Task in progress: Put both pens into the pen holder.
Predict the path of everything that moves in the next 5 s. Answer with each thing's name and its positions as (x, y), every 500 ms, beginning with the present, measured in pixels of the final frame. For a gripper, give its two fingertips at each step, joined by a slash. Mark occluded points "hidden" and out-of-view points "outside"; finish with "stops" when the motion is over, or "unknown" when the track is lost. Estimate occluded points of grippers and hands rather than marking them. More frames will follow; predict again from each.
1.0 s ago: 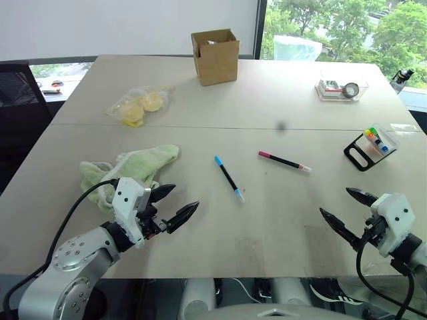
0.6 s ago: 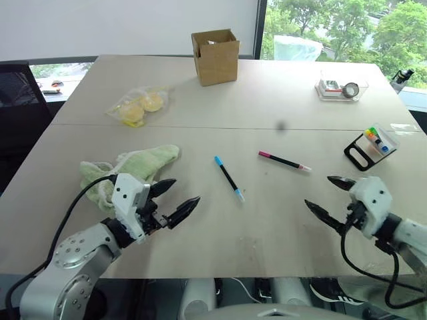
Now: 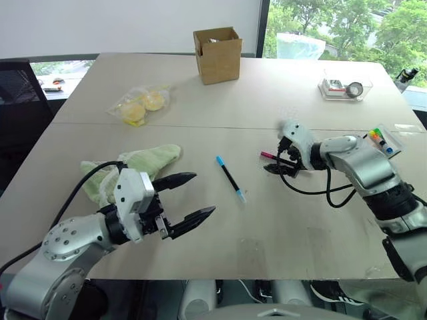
black pen with pink cap: (285, 161) (284, 161) (282, 165) (323, 137) (369, 101) (383, 99) (381, 114) (381, 128) hidden hidden (388, 150)
left gripper: (197, 175)/(216, 207) (195, 181)/(215, 214) (191, 187)/(211, 220) (209, 158)/(229, 189) (232, 121)/(250, 149) (254, 115)/(272, 144) (269, 119)/(286, 151) (262, 131)/(280, 156) (232, 153)/(254, 160) (218, 167)/(237, 164) (225, 165)/(230, 165)
right gripper: (264, 167)/(279, 151) (274, 161)/(283, 148) (270, 161)/(272, 157) (313, 127)/(318, 124) (366, 84)/(373, 84) (380, 80)/(387, 80) (374, 94)/(381, 94) (356, 117)/(365, 112) (322, 160)/(332, 137) (307, 186)/(320, 152) (305, 190)/(321, 160)

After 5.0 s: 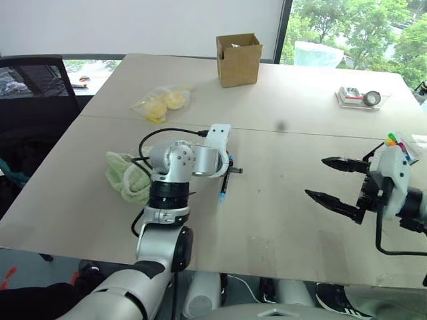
black pen with pink cap: (388, 150) (385, 149) (383, 148) (384, 149) (383, 148) (383, 148) (384, 148) (384, 148) (385, 147) (384, 144) (381, 143)
black pen with blue cap: (225, 180) (241, 153) (254, 157) (265, 155) (368, 94) (396, 103) (397, 115) (396, 117) (393, 117) (397, 129) hidden
left gripper: (225, 165)/(230, 165) (242, 126)/(244, 128) (258, 133)/(260, 135) (251, 133)/(261, 136) (258, 139)/(272, 159) (262, 140)/(275, 165) (262, 141)/(276, 166) (262, 142)/(275, 167) (260, 141)/(273, 165) (261, 139)/(274, 164) (257, 139)/(271, 163)
right gripper: (305, 190)/(321, 160) (256, 173)/(269, 162) (242, 160)/(246, 158) (254, 153)/(257, 151) (361, 83)/(369, 82) (391, 89)/(401, 88) (391, 103)/(402, 101) (391, 104)/(401, 102) (387, 103)/(398, 101) (391, 115)/(400, 113) (367, 111)/(407, 95)

